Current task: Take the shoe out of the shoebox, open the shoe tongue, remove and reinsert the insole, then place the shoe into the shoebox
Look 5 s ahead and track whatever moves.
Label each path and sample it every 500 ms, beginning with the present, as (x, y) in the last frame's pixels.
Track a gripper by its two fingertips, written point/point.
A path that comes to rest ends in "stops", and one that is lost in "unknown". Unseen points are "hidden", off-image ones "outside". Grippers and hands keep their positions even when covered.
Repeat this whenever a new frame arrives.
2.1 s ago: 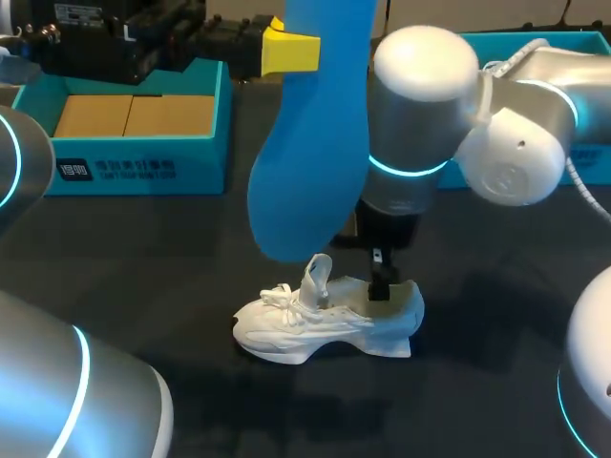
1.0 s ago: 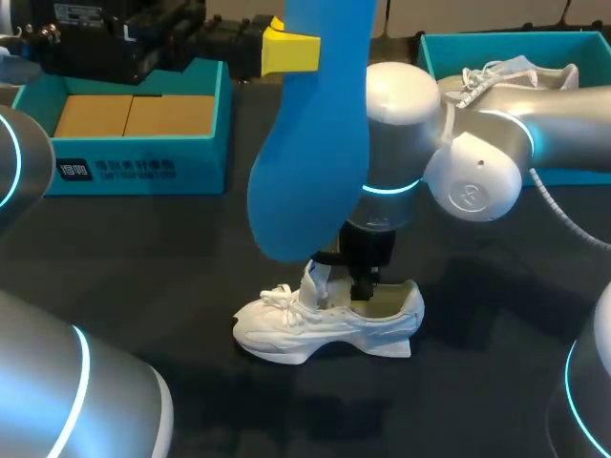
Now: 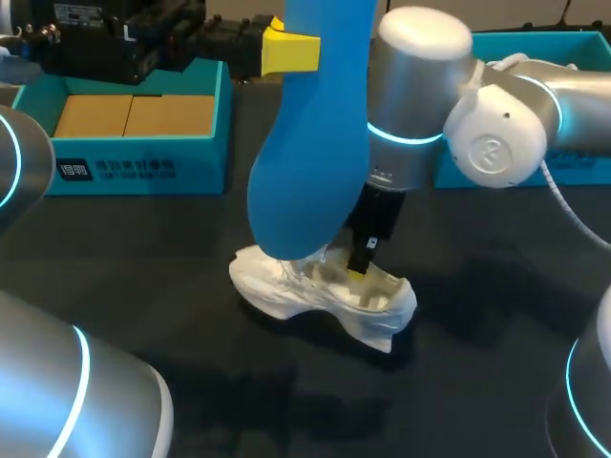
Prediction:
white sneaker: (324, 293) (326, 285) (335, 277) (343, 275) (345, 274) (345, 279) (346, 286) stops
robot's right gripper: (355, 279)/(356, 278) (358, 280)/(359, 278) (360, 274)/(362, 273) (367, 281)/(368, 281) (366, 285)/(368, 285) (362, 293)/(364, 293) (362, 300)/(365, 300) (340, 281)/(377, 288) (366, 263)/(407, 276) (383, 216)/(411, 245) (403, 191)/(419, 226)

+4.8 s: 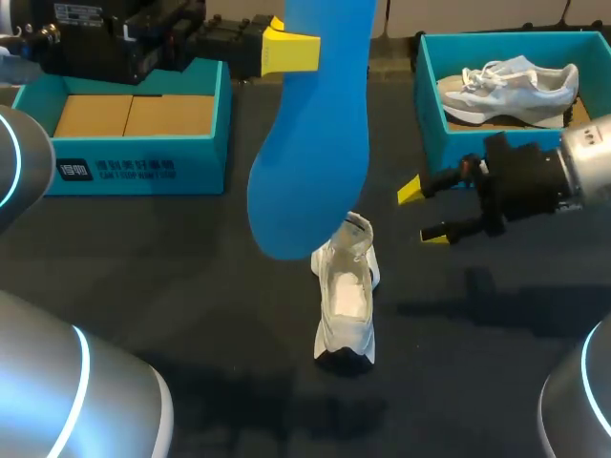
black and blue insole: (316, 113) (310, 99) (301, 84) (296, 95) (307, 131) (315, 151) (319, 153) (324, 176) (326, 200) (337, 205) (350, 204)
robot's left gripper: (320, 51)/(320, 53) (320, 51)/(320, 53) (299, 41)/(299, 44) (296, 94)/(296, 98) (297, 127)/(296, 130) (314, 159)/(313, 162) (309, 166)/(309, 167) (318, 202)/(318, 202) (326, 223)/(326, 224) (339, 226)/(338, 227) (355, 221)/(355, 222)
robot's right gripper: (400, 201)/(420, 235) (408, 183)/(420, 219) (407, 183)/(419, 219) (407, 183)/(419, 219) (407, 183)/(419, 219) (407, 183)/(419, 219) (407, 182)/(419, 219) (407, 182)/(419, 219) (407, 182)/(419, 218) (385, 175)/(396, 210) (365, 179)/(374, 208)

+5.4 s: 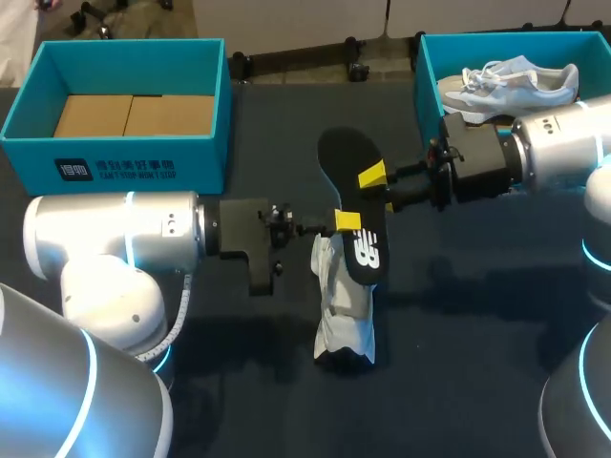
black and blue insole: (356, 203) (357, 203) (356, 202) (357, 204) (362, 210) (366, 217) stops
robot's left gripper: (359, 222)/(359, 223) (361, 223)/(360, 223) (361, 223)/(360, 224) (359, 217)/(352, 225) (321, 193)/(301, 215) (292, 152)/(261, 183) (298, 138)/(258, 171) (315, 98)/(266, 135) (334, 107)/(280, 144) (370, 109)/(312, 138) (388, 110)/(325, 125)
robot's right gripper: (360, 185)/(365, 202) (362, 186)/(365, 199) (365, 191)/(365, 193) (365, 194)/(366, 196) (374, 203)/(374, 204) (372, 208)/(373, 210) stops

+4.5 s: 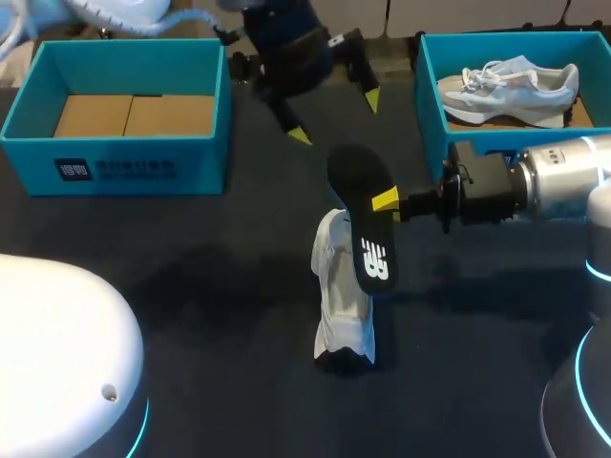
black and blue insole: (366, 217) (366, 217) (366, 217) (366, 217) (366, 217) (366, 217) (366, 217) (364, 218) (359, 220) (348, 224) (343, 227)
robot's left gripper: (370, 109)/(312, 138) (388, 110)/(325, 125) (390, 126)/(326, 129) (387, 116)/(323, 131) (355, 112)/(297, 144) (337, 109)/(293, 155) (315, 142)/(283, 193) (290, 142)/(282, 195) (301, 149)/(303, 199) (319, 159)/(323, 204) (329, 164)/(331, 200)
robot's right gripper: (373, 208)/(373, 209) (373, 208)/(373, 209) (373, 208)/(373, 209) (373, 208)/(373, 209) (373, 208)/(373, 209) (373, 208)/(373, 209) (373, 208)/(373, 209) (373, 208)/(373, 209) (364, 212)/(364, 213) (352, 217)/(352, 218) (349, 218)/(349, 219)

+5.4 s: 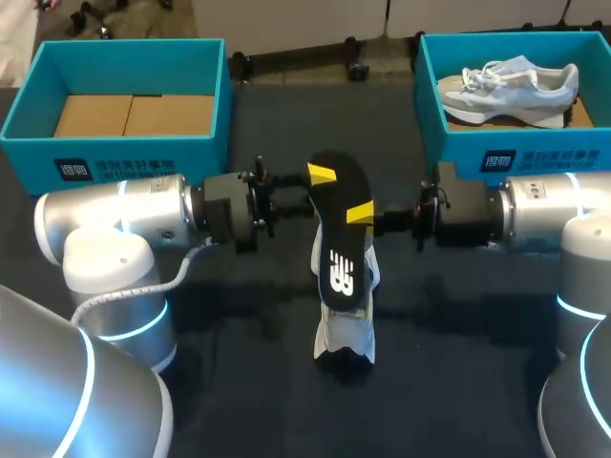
black and blue insole: (342, 229) (342, 229) (343, 228) (328, 240) (311, 271) (304, 302) (302, 328) (303, 338) (307, 343) (312, 350) (316, 353)
robot's left gripper: (335, 177)/(336, 195) (339, 188)/(339, 192) (341, 188)/(341, 192) (327, 197)/(327, 200) (311, 231)/(311, 235) (305, 253)/(304, 257) (309, 283)/(309, 287) (306, 291)/(305, 295) (314, 303)/(313, 307) (323, 315)/(322, 320) (327, 320)/(326, 324)
robot's right gripper: (347, 219)/(347, 221) (347, 219)/(347, 220) (348, 219)/(348, 220) (373, 223)/(376, 244) (429, 233)/(432, 256) (457, 232)/(458, 255) (464, 274)/(461, 274) (462, 291)/(461, 272) (452, 328)/(446, 289) (425, 346)/(428, 300) (411, 350)/(415, 301)

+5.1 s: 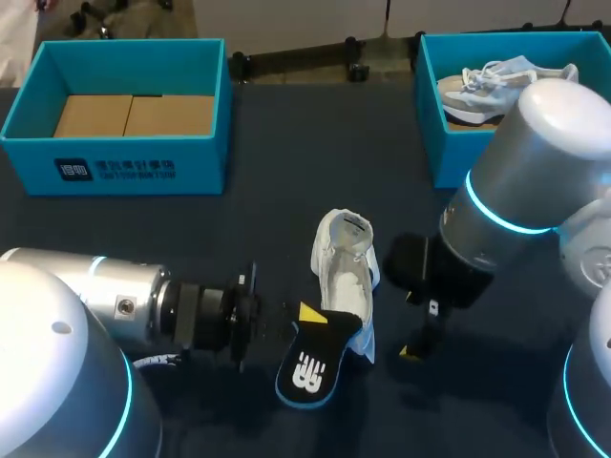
black and blue insole: (317, 354) (320, 358) (332, 353) (340, 345) (352, 336) (353, 329) (353, 327) (355, 324) (356, 319) (357, 312) (358, 306)
robot's left gripper: (326, 323)/(326, 327) (329, 325)/(329, 330) (340, 321)/(339, 326) (344, 317)/(344, 321) (356, 309)/(356, 313) (354, 306)/(354, 310) (353, 305)/(353, 309) (353, 301)/(353, 305) (353, 297)/(353, 301) (350, 292)/(350, 296) (351, 287)/(351, 291)
robot's right gripper: (408, 355)/(413, 306) (402, 347)/(406, 301) (397, 345)/(400, 299) stops

